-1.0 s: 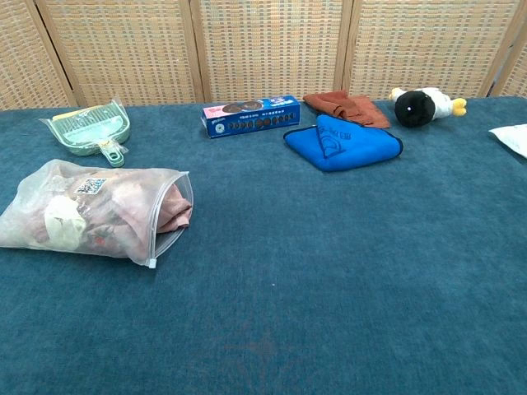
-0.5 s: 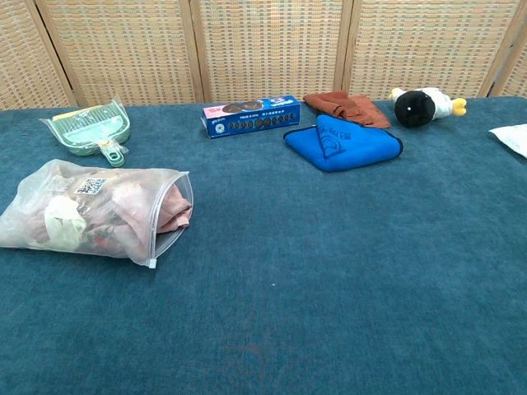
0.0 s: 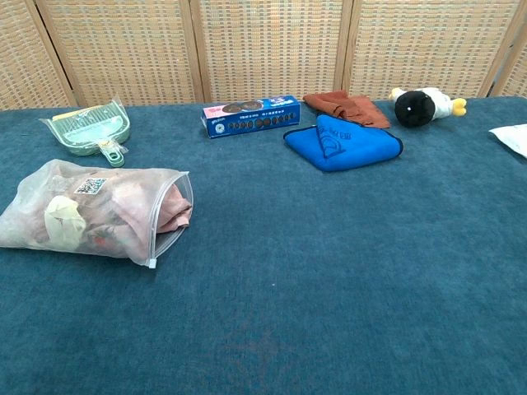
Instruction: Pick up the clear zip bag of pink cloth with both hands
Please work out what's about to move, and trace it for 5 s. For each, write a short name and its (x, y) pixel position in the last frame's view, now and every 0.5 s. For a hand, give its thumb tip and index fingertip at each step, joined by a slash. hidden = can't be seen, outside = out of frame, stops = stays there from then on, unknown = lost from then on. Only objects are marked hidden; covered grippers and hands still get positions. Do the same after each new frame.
clear zip bag: (97, 212) (97, 212) (97, 214) (104, 191) (175, 117) (274, 107) (325, 107) (344, 103) (354, 92) (329, 102) (251, 145)
pink cloth with white ribbon: (105, 214) (105, 214) (105, 215) (107, 194) (179, 119) (278, 111) (326, 114) (342, 109) (348, 98) (331, 104) (287, 141)
left robot hand: outside (39, 235)/(86, 152) (68, 241)/(110, 170) (95, 213)/(111, 159) (161, 151)/(162, 87) (257, 144)/(254, 81) (304, 146)/(296, 84) (319, 137)/(310, 76) (328, 128)/(316, 67) (305, 136)/(294, 75) (234, 167)/(224, 107)
right robot hand: outside outside outside outside outside outside (422, 78)/(383, 16) (420, 79)/(380, 21) (432, 67)/(395, 10) (414, 85)/(375, 21) (366, 149)/(313, 65)

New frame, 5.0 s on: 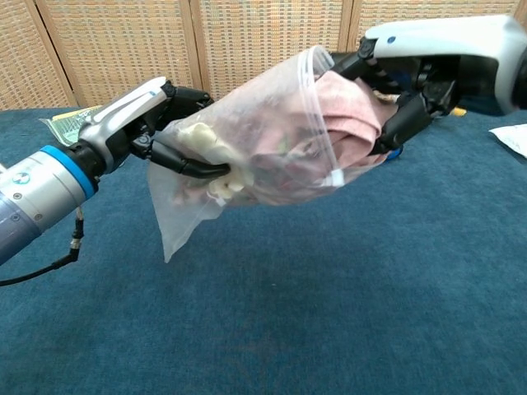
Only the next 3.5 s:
clear zip bag: (245, 148) (284, 233) (293, 249) (301, 246) (302, 242) (249, 208) (104, 175) (66, 183)
pink cloth with white ribbon: (284, 143) (305, 229) (314, 245) (320, 240) (320, 236) (323, 200) (397, 198) (416, 235)
left robot hand: (230, 170)/(219, 109) (167, 237)/(194, 145) (156, 230)/(204, 152) (195, 235)/(242, 161) (210, 237)/(255, 164) (161, 203)/(201, 134) (29, 137)/(56, 73) outside
right robot hand: (362, 153)/(309, 67) (378, 230)/(303, 151) (395, 245)/(307, 165) (394, 241)/(307, 161) (392, 238)/(306, 156) (407, 200)/(322, 119) (454, 138)/(381, 64) (486, 165)/(422, 77)

